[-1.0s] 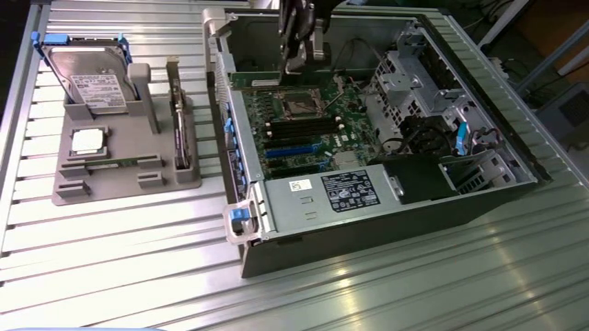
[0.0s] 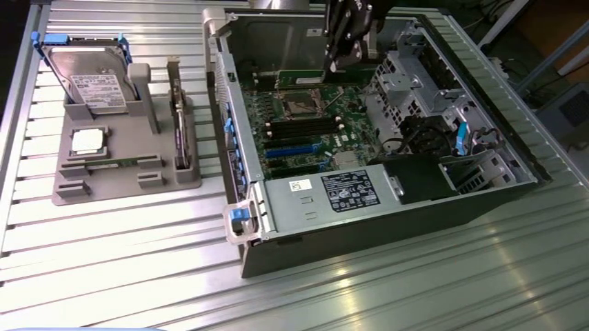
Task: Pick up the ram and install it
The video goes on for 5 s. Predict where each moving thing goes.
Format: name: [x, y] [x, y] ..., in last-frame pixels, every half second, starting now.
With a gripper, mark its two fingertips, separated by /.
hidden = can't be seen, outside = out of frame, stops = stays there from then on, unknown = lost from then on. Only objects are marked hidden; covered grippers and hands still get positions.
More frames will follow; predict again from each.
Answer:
green RAM stick: [329, 76] [274, 80] [230, 82] [202, 84] [159, 87] [136, 89] [136, 89] [146, 88] [174, 86] [202, 84] [230, 82]
gripper: [270, 155]/[270, 157] [217, 154]/[217, 156] [179, 153]/[179, 155] [150, 152]/[149, 154] [109, 152]/[108, 154] [97, 153]/[97, 155] [89, 152]/[89, 155] [115, 153]/[114, 155] [146, 154]/[145, 156] [157, 154]/[157, 156] [188, 154]/[188, 156]

